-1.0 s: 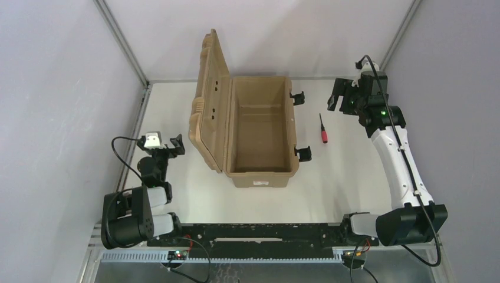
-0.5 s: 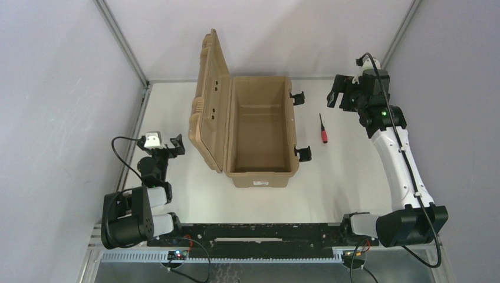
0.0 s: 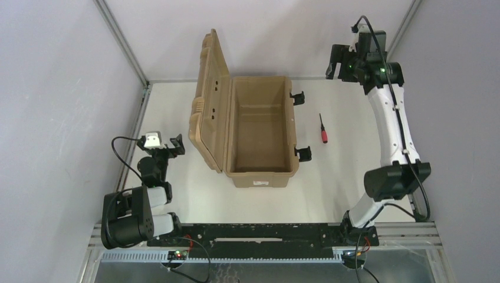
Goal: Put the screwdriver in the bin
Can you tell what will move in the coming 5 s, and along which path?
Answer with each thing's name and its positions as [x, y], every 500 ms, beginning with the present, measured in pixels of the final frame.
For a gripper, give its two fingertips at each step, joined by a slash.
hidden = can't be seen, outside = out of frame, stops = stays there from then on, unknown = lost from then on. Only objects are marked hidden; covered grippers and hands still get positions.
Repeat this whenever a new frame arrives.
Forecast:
red-handled screwdriver: [323, 130] [323, 130] [323, 130] [323, 130] [323, 130] [323, 129] [321, 127] [320, 107] [320, 85] [309, 72] [281, 86]
right gripper: [328, 78]/[344, 81] [322, 99]/[343, 101] [320, 123]/[337, 125] [320, 130]/[332, 132] [321, 134]/[330, 135] [321, 135]/[327, 135] [318, 132]/[324, 133] [317, 113]/[323, 115] [315, 90]/[321, 93] [303, 77]/[310, 82] [276, 92]/[284, 95]

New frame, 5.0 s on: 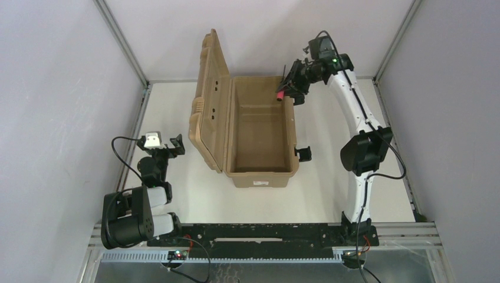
red-handled screwdriver: [282, 85] [267, 103] [266, 114] [265, 125] [264, 133] stops
right gripper: [277, 91]/[284, 94] [262, 110]/[270, 112] [261, 120]/[268, 122] [260, 131]/[268, 132] [260, 138]/[267, 139] [257, 133]/[270, 134] [256, 114]/[273, 114] [273, 99]/[290, 99] [303, 99]/[319, 100] [325, 105]/[339, 108] [327, 126]/[340, 129]

